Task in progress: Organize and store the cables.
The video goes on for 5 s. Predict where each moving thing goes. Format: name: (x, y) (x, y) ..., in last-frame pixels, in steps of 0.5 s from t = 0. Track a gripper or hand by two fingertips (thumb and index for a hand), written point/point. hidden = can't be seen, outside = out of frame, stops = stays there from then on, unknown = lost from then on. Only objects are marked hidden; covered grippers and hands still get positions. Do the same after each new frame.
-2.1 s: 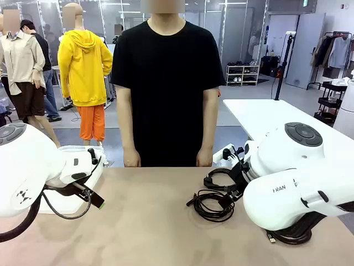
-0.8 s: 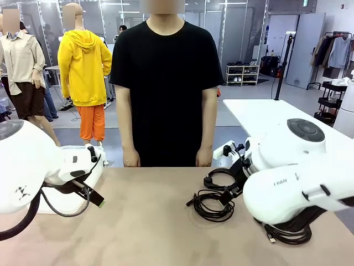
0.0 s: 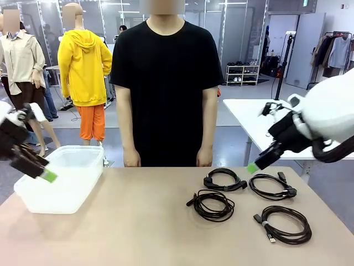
coiled black power cord: (272, 187) (272, 187) (272, 187) (272, 187) (270, 184) (262, 167) (254, 151) (213, 141) (227, 132) (241, 122) (249, 120)
hand on the left: (139, 166)/(135, 171) (139, 166)/(136, 171) (145, 166)/(141, 171) (156, 166)/(152, 170) (161, 165)/(157, 168) (156, 165)/(153, 170) (152, 166)/(148, 172) (189, 162)/(186, 167) (241, 130)/(240, 135) (257, 121)/(254, 126) (270, 137)/(274, 138)
hand on the right: (197, 165)/(201, 171) (198, 165)/(202, 171) (207, 163)/(211, 168) (242, 161)/(247, 166) (277, 176)/(288, 179) (260, 161)/(267, 167) (244, 146)/(247, 156) (211, 138)/(215, 142) (234, 125)/(240, 128) (243, 109)/(247, 112) outside
robot's left gripper: (52, 180)/(46, 165) (2, 160)/outside outside outside outside outside stops
robot's right gripper: (263, 157)/(251, 169) (302, 154)/(295, 164) (321, 158)/(313, 165) (330, 161)/(321, 167) (349, 167)/(338, 171) outside outside outside outside outside (338, 151)/(328, 160)

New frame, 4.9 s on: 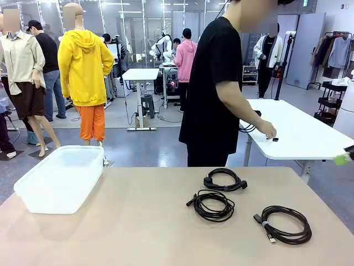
coiled black power cord: (248, 121) (253, 117) hidden hidden (227, 112) (212, 114) (203, 117) (201, 119) (200, 122) (199, 125) (197, 124)
dark cable strap: (275, 140) (272, 139) hidden hidden (225, 103) (207, 104) (197, 108) (197, 111) stops
hand on the left: (270, 137)/(274, 138) (270, 138)/(273, 138) outside outside (225, 102)/(224, 106) (206, 102)/(207, 105) (194, 106)/(195, 110) (195, 110)/(194, 114) (196, 112)/(194, 116) (196, 113)/(195, 117) (196, 111)/(196, 113)
hand on the right: outside (249, 108)/(253, 111) outside outside (225, 100)/(229, 104) (210, 103)/(215, 106) (200, 107)/(206, 109) (197, 108)/(202, 109) (196, 110)/(201, 111) stops
robot's right gripper: (349, 154)/(339, 162) (284, 146)/(278, 160) (244, 158)/(241, 174) (239, 162)/(236, 178) (240, 161)/(237, 178) (234, 164)/(234, 179) (229, 173)/(233, 188) (228, 179)/(233, 193) (226, 178)/(231, 191) (227, 189)/(227, 190) (226, 188)/(226, 190)

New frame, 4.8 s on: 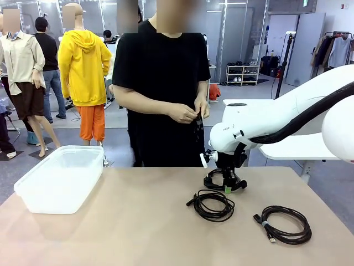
coiled black power cord with grey strap: (225, 180) (226, 174) (227, 167) (221, 154) (185, 162) (164, 180) (162, 187) (163, 191) stops
coiled black power cord: (199, 126) (195, 120) (194, 117) hidden hidden hidden hidden hidden hidden hidden (218, 108)
dark cable strap: (198, 115) (196, 109) (195, 105) hidden hidden hidden hidden hidden hidden hidden (226, 98)
hand on the left: (196, 114)/(195, 117) (195, 106)/(196, 106) (195, 101)/(199, 100) (199, 106)/(202, 111) outside (212, 99)/(216, 96) (214, 98)/(218, 96) (216, 97)/(220, 96) (218, 96)/(223, 96) (221, 97)/(225, 98) (223, 97)/(227, 100)
hand on the right: (197, 112)/(202, 115) (198, 106)/(199, 112) (200, 101)/(196, 109) outside outside outside outside outside (223, 93)/(227, 97) (225, 94)/(227, 98) (227, 96)/(226, 100)
robot's right gripper: (226, 187)/(227, 191) (226, 187)/(227, 190) (230, 173)/(231, 176) (223, 161)/(223, 163) (186, 168)/(185, 170) (162, 189)/(161, 192) (164, 198)/(163, 202) (167, 188)/(162, 201) (181, 172)/(178, 186) (229, 156)/(230, 171) (285, 162)/(290, 179)

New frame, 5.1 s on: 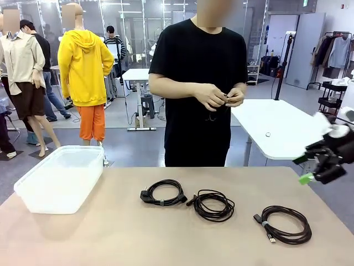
coiled black power cord: (218, 108) (219, 109) (220, 111) (223, 111) (226, 111) (231, 115) (236, 119) (236, 132) (243, 158) (259, 184) (261, 187)
dark cable strap: (226, 98) (226, 99) (226, 100) (228, 100) (231, 102) (233, 110) (236, 118) (237, 134) (247, 168) (262, 193) (264, 195)
hand on the left: (223, 98)/(227, 101) (223, 96)/(228, 98) (224, 95)/(228, 97) (227, 99)/(228, 102) (229, 101)/(230, 105) (231, 108)/(231, 113) (233, 115)/(232, 121) (226, 125)/(225, 132) (217, 131)/(216, 142) outside outside
hand on the right: (228, 96)/(226, 100) (228, 97)/(226, 102) (228, 98)/(227, 103) (229, 97)/(228, 101) (233, 99)/(231, 103) (236, 107)/(234, 111) (239, 115)/(237, 120) (236, 127)/(239, 131) (237, 148)/(241, 151) (242, 169)/(250, 172) (238, 167)/(246, 166)
robot's left gripper: outside (57, 165)/(47, 148) (94, 176)/(89, 156) (89, 174)/(84, 153) (94, 175)/(90, 154) (137, 190)/(140, 169) (144, 190)/(152, 171) (155, 204)/(161, 188) (159, 210)/(162, 193) (162, 209)/(164, 196) (163, 208)/(165, 199)
robot's right gripper: (295, 164)/(300, 181) (332, 173)/(336, 191) (351, 185)/outside stops

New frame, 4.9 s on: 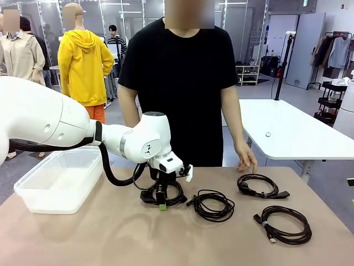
coiled black power cord with grey strap: (164, 193) (162, 184) (160, 176) (142, 140) (87, 139) (72, 147) (68, 154) (64, 161) (66, 169) (67, 174) (67, 177)
thin coiled black cable: (212, 206) (212, 206) (212, 206) (212, 206) (212, 206) (212, 206) (212, 207) (212, 207) (202, 193) (199, 170) (203, 143)
hand on the left: outside outside outside (173, 163)/(169, 166) (177, 160)/(172, 163) (164, 159)/(160, 162) (146, 159)/(143, 162) (129, 159)/(127, 163) (125, 161)/(122, 166) (142, 150)/(140, 154) (171, 128)/(171, 133)
hand on the right: (240, 167)/(248, 166) (234, 163)/(239, 165) (228, 160)/(231, 164) (233, 161)/(234, 166) (237, 162)/(240, 166) (226, 171)/(230, 176) (211, 182)/(217, 189) (195, 192)/(204, 201) (184, 186)/(192, 192) (186, 165)/(192, 170) (197, 136)/(200, 143)
robot's left gripper: (164, 206)/(164, 202) (164, 206)/(164, 203) (160, 189)/(161, 187) (144, 151)/(146, 148) (86, 150)/(89, 147) (49, 160)/(52, 157) (49, 161)/(52, 157) (56, 171)/(59, 168) (63, 182)/(65, 180) (60, 187)/(70, 175) (56, 183)/(67, 171)

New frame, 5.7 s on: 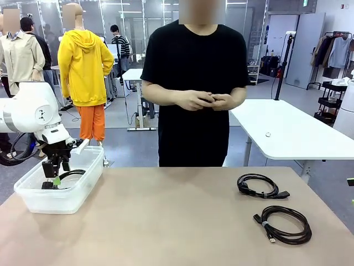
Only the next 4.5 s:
thin coiled black cable: (208, 106) (215, 107) (222, 108) (228, 108) (230, 107) (231, 106) (231, 108) stops
white cable strap: (268, 135) (268, 135) (268, 135) (268, 135) (268, 135) (268, 135) (268, 135) (268, 135) (264, 129) (258, 121)
hand on the left: (211, 98)/(213, 104) (217, 100)/(219, 105) (224, 101)/(224, 106) (230, 102)/(229, 107) (233, 100)/(232, 105) (237, 99)/(235, 104) (240, 102)/(237, 107) (242, 105)/(240, 110) stops
hand on the right: (212, 96)/(212, 105) (219, 97)/(220, 105) (226, 99)/(228, 105) (232, 100)/(235, 105) (236, 98)/(236, 104) (241, 100)/(240, 105) (251, 113)/(253, 117) (262, 127)/(265, 128) (262, 127)/(266, 128) (256, 120)/(260, 121)
robot's left gripper: (57, 184)/(67, 172) (54, 181)/(64, 169) (39, 156)/(44, 146) (19, 178)/(21, 162) outside/(2, 172) stops
robot's right gripper: (349, 184)/outside (349, 184)/outside (349, 184)/outside (349, 184)/outside (349, 184)/outside (349, 184)/outside (344, 182)/(348, 201) (290, 171)/(292, 189) (273, 178)/(277, 195) (268, 184)/(272, 200)

